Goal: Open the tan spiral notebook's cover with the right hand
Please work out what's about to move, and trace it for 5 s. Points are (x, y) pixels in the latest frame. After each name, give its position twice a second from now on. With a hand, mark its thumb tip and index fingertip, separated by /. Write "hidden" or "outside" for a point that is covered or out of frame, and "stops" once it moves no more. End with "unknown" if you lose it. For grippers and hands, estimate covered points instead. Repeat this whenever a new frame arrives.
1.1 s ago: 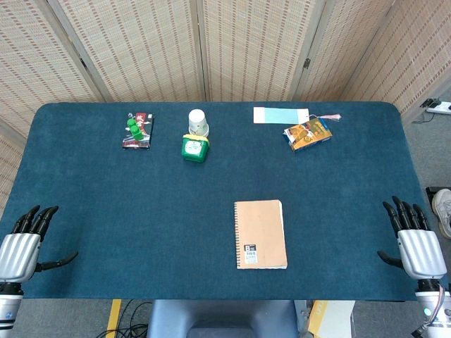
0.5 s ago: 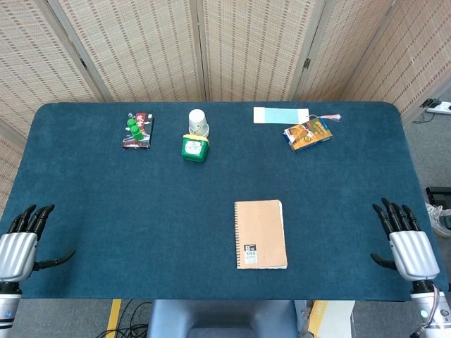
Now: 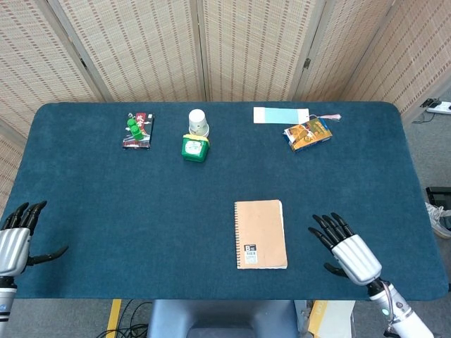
tan spiral notebook: (261, 234) (261, 234) (261, 234) (261, 234) (260, 234) (259, 233) (258, 231) (251, 230) (238, 232) (235, 234) (235, 234)
left robot hand: (68, 246)/(46, 201) (63, 246)/(41, 201) (61, 246)/(38, 200) (60, 246)/(38, 200) (59, 245)/(36, 200) (54, 244)/(28, 198) (42, 241)/(15, 194) (30, 239)/(5, 193) (18, 238)/(0, 193) (21, 240)/(2, 193) (33, 243)/(5, 194)
right robot hand: (324, 265)/(309, 228) (302, 262)/(285, 232) (293, 260)/(276, 231) (287, 258)/(272, 229) (284, 258)/(267, 228) (279, 256)/(260, 226) (263, 249)/(242, 221) (235, 240)/(214, 212) (212, 234)/(190, 204) (220, 231)/(199, 197) (240, 227)/(221, 191)

